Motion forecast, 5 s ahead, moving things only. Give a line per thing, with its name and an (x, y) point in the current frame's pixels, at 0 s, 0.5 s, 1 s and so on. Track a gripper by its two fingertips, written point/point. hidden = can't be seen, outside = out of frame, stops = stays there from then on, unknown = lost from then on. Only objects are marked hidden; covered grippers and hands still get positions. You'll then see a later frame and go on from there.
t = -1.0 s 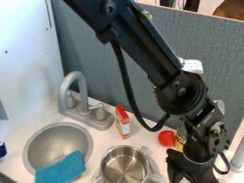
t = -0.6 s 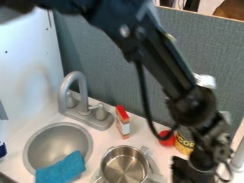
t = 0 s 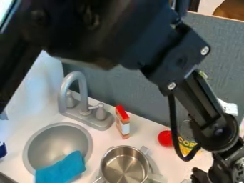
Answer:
round steel pot lid with black knob: hidden hidden hidden hidden hidden (160, 181) (147, 175) (137, 169) (129, 167) (128, 168) (127, 167)
black robot gripper: outside outside outside outside outside outside (140, 180)/(148, 173) (132, 174)/(140, 167) (125, 171)/(132, 163) (124, 169)/(131, 161) (124, 168)/(131, 160)

